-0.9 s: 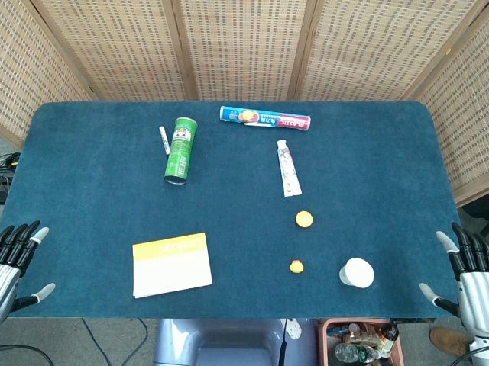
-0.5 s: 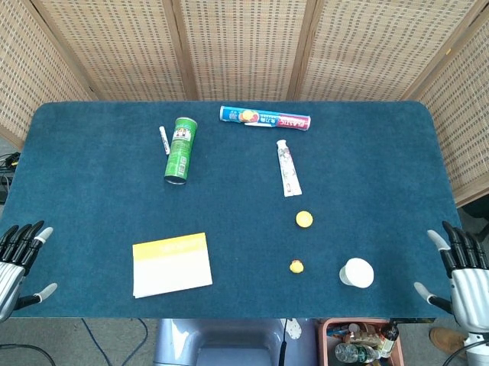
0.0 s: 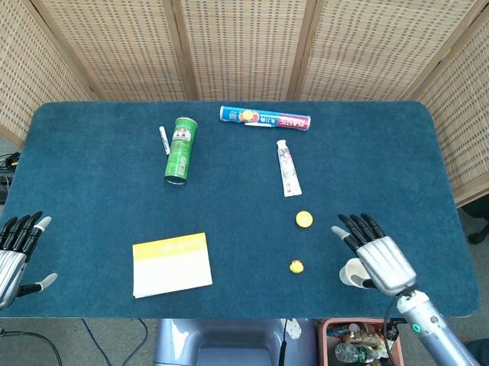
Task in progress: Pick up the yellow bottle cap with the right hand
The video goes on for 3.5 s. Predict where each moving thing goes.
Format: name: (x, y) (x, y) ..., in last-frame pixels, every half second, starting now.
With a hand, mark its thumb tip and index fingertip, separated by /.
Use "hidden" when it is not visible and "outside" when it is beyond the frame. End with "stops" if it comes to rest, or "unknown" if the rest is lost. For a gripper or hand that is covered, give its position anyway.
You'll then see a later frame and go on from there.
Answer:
small yellow rubber duck: (296, 266) (296, 266) (296, 266) (296, 268) (298, 244) (305, 223) (307, 218) (304, 219)
right robot hand: (352, 278)/(333, 228) (309, 267)/(292, 240) (305, 274)/(291, 254) (301, 275)/(291, 260) (302, 250)/(295, 237) (310, 229)/(304, 216) (311, 225)/(305, 211) (309, 226)/(299, 201)

